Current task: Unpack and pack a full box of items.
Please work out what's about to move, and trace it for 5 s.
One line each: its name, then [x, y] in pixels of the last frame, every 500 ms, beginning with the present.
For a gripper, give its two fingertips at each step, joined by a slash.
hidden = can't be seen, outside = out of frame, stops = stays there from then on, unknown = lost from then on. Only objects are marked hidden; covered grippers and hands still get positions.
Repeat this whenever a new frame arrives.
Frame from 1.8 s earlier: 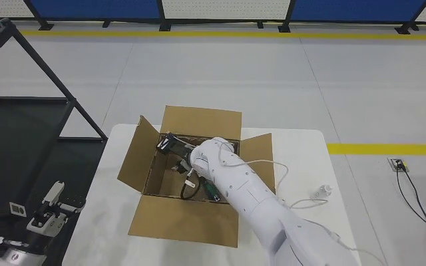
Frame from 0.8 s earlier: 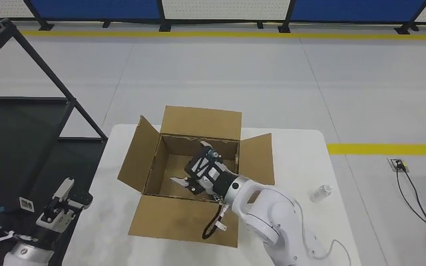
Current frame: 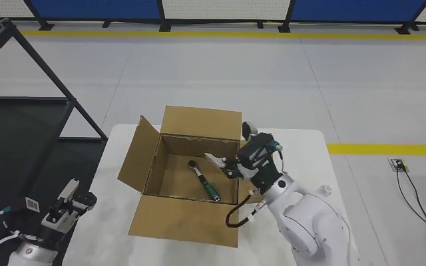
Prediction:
small white bottle: [321, 194] [321, 194] [321, 194] [321, 194] [328, 184] [291, 148] hidden hidden hidden hidden hidden
robot's left gripper: [90, 195]/[74, 180] [105, 190]/[94, 175] [110, 187]/[102, 171] [111, 186]/[103, 170] [107, 186]/[98, 169] [96, 188]/[82, 171] [84, 194]/[65, 178] [79, 196]/[59, 180] stops
robot's right gripper: [203, 157]/[245, 124] [324, 162]/[376, 159] [317, 187]/[355, 185] [311, 193]/[346, 190] [324, 178]/[332, 177] [286, 147]/[296, 141] [196, 163]/[202, 154] [196, 159]/[202, 153] [194, 162]/[200, 156] [197, 157]/[203, 152] [188, 164]/[209, 149]

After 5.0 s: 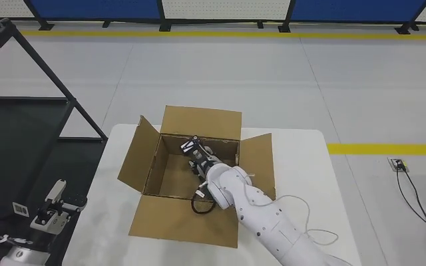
robot's left gripper: [80, 196]/[60, 181] [81, 195]/[61, 180] [83, 192]/[65, 181] [86, 186]/[66, 174] [102, 173]/[89, 159] [110, 174]/[104, 160] [128, 170]/[130, 155] [145, 172]/[152, 160] [162, 168]/[171, 153] [166, 169]/[176, 156] [174, 173]/[187, 157]
robot's right gripper: [188, 164]/[209, 149] [186, 169]/[212, 149] [188, 173]/[220, 143] [194, 169]/[223, 143] [271, 157]/[264, 140] [281, 148]/[274, 139] [288, 148]/[282, 157] [252, 156]/[252, 163] [217, 150]/[221, 158] [208, 155]/[216, 162] [200, 155]/[213, 162]

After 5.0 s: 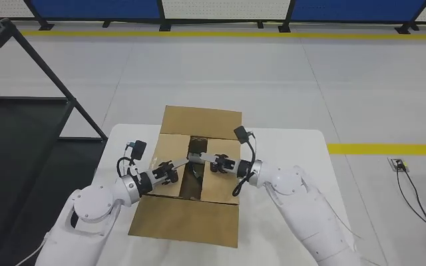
robot's left gripper: [174, 173]/[187, 157] [175, 175]/[190, 158] [175, 171]/[188, 154] [153, 166]/[149, 158] [120, 210]/[105, 207] [122, 229]/[112, 224] [135, 231]/[127, 227] [135, 225]/[121, 221] [135, 202]/[118, 195] [144, 175]/[144, 162] [149, 174]/[153, 162]
robot's right gripper: [200, 155]/[213, 162] [200, 154]/[215, 162] [202, 151]/[213, 158] [229, 128]/[228, 138] [230, 124]/[229, 136] [245, 101]/[250, 119] [233, 113]/[243, 129] [237, 105]/[237, 122] [233, 109]/[229, 123] [226, 115]/[222, 130] [219, 120]/[218, 137]

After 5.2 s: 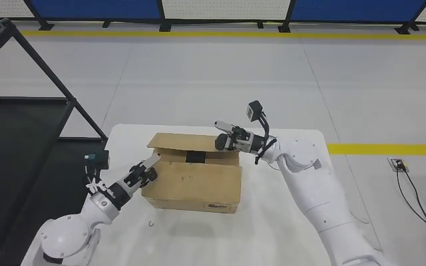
robot's left gripper: [151, 170]/[158, 154] [160, 163]/[170, 144] [117, 159]/[110, 137] [107, 177]/[103, 155] [124, 184]/[122, 160] [135, 179]/[130, 152] [136, 178]/[130, 152] [135, 178]/[130, 151] [139, 175]/[132, 148] [132, 165]/[116, 140] [114, 151]/[89, 129]
robot's right gripper: [216, 122]/[217, 141] [213, 132]/[216, 155] [213, 140]/[215, 160] [213, 141]/[214, 159] [210, 149]/[213, 166] [208, 155]/[212, 170] [221, 140]/[217, 156] [214, 142]/[215, 162] stops

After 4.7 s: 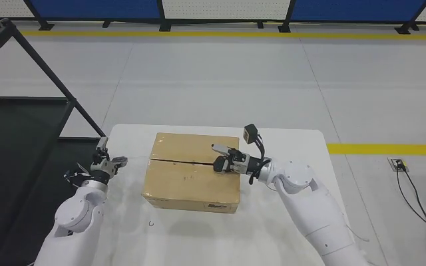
robot's left gripper: [123, 159]/[103, 136] [112, 147]/[84, 126] [98, 136]/[65, 116] [98, 123]/[65, 102] [118, 117]/[96, 96] [142, 117]/[132, 98] [170, 124]/[174, 110] [187, 133]/[201, 121] [197, 136]/[218, 126] [209, 141]/[236, 134] [220, 144]/[250, 138]
robot's right gripper: [213, 144]/[215, 163] [214, 145]/[216, 164] [215, 145]/[216, 163] [222, 140]/[224, 159] [228, 140]/[230, 162] [229, 142]/[231, 163] [226, 142]/[229, 164] [232, 143]/[234, 164] [239, 146]/[240, 167] [256, 143]/[250, 164] [277, 149]/[264, 168]

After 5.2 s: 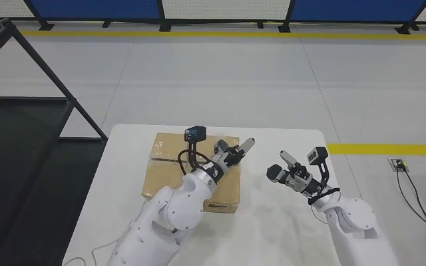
robot's left gripper: [224, 145]/[254, 140] [232, 148]/[265, 145] [236, 139]/[268, 134] [112, 118]/[116, 107] [82, 160]/[80, 146] [98, 163]/[98, 150] [96, 165]/[97, 151] [92, 161]/[92, 154] [86, 170]/[82, 158] [80, 175]/[72, 161] [76, 181]/[66, 168]
robot's right gripper: [283, 151]/[269, 170] [286, 153]/[270, 171] [291, 156]/[274, 174] [283, 166]/[273, 178] [256, 156]/[258, 167] [260, 160]/[255, 166] [238, 154]/[239, 163] [218, 164]/[219, 164] [200, 157]/[200, 157] [184, 160]/[185, 160] [169, 161]/[169, 162]

